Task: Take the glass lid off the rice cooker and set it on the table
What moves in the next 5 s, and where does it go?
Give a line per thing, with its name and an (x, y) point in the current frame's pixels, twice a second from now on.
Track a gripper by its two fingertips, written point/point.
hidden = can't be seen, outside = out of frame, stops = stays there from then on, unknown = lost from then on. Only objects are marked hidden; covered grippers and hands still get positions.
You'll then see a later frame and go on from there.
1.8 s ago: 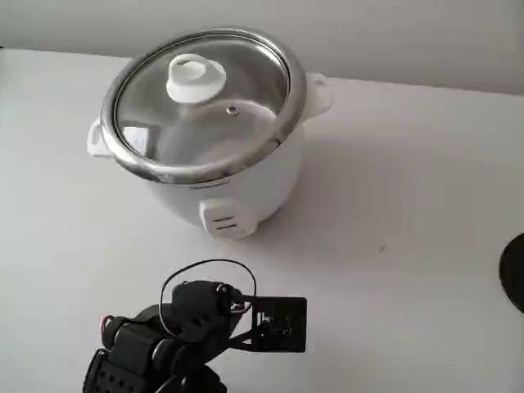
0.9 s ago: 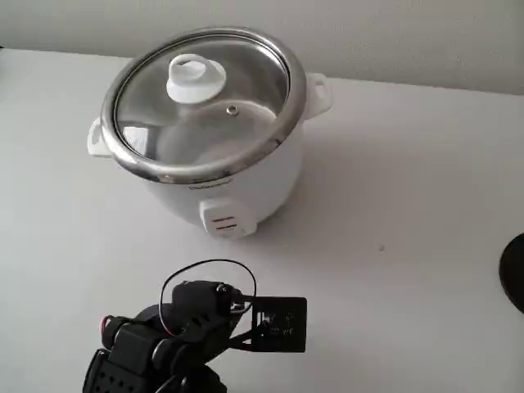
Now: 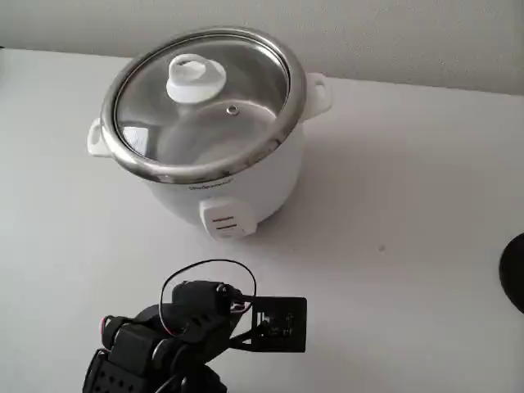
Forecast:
black robot gripper: (241, 298)/(242, 308) (241, 298)/(242, 308) (241, 298)/(242, 308) (241, 298)/(242, 308) (241, 298)/(242, 308) (241, 298)/(242, 308) (241, 298)/(242, 308) (242, 296)/(244, 307) (281, 269)/(284, 286) (211, 136)/(215, 173) (186, 63)/(194, 111)

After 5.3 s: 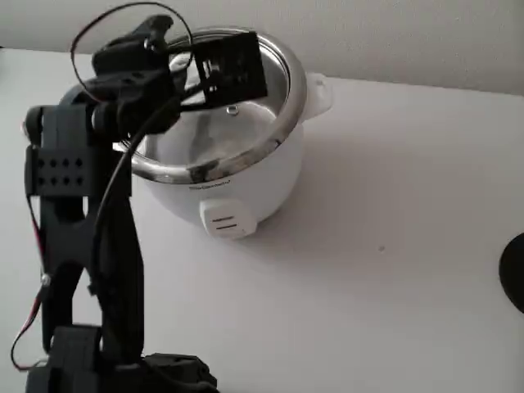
glass lid with white knob: (202, 100) (202, 100) (196, 89) (185, 72) (174, 54) (275, 159) (376, 263) (381, 278) (362, 270) (343, 262) (332, 271)
black robot gripper: (170, 20)/(182, 75) (174, 17)/(186, 71) (171, 22)/(181, 65) (163, 26)/(171, 56) (156, 31)/(161, 46) (258, 125)/(260, 140) (361, 219)/(358, 233) (372, 230)/(366, 250) (359, 220)/(351, 247) (347, 211)/(336, 243) (341, 184)/(328, 248)

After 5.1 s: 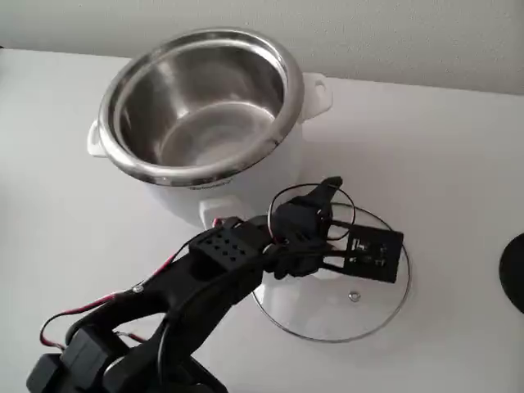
glass lid with white knob: (330, 273) (319, 282) (305, 295) (313, 286) (329, 270) (342, 255) stops
black robot gripper: (340, 180)/(327, 249) (336, 183)/(316, 251) (324, 199)/(305, 260) (329, 190)/(310, 252) (340, 171)/(320, 237) (344, 161)/(324, 229) (302, 213)/(290, 260) (260, 265)/(256, 291) (243, 294)/(243, 308) (248, 302)/(246, 313) (248, 303)/(246, 314)

